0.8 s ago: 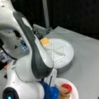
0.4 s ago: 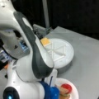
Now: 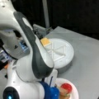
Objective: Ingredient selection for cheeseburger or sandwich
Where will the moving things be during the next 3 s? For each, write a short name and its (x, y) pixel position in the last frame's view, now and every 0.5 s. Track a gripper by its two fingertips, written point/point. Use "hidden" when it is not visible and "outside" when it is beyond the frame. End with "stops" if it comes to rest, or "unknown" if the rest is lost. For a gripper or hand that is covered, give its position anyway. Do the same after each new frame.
brown bread slice: (59, 90) (56, 89) (54, 89) stops
red tomato slice: (66, 88) (68, 86) (70, 84) stops
gripper: (55, 90)/(55, 88) (53, 95)/(56, 83) (50, 97)/(54, 82) (47, 95)/(52, 79) (51, 82)/(60, 67) (63, 73)/(72, 61) (64, 73)/(73, 61)

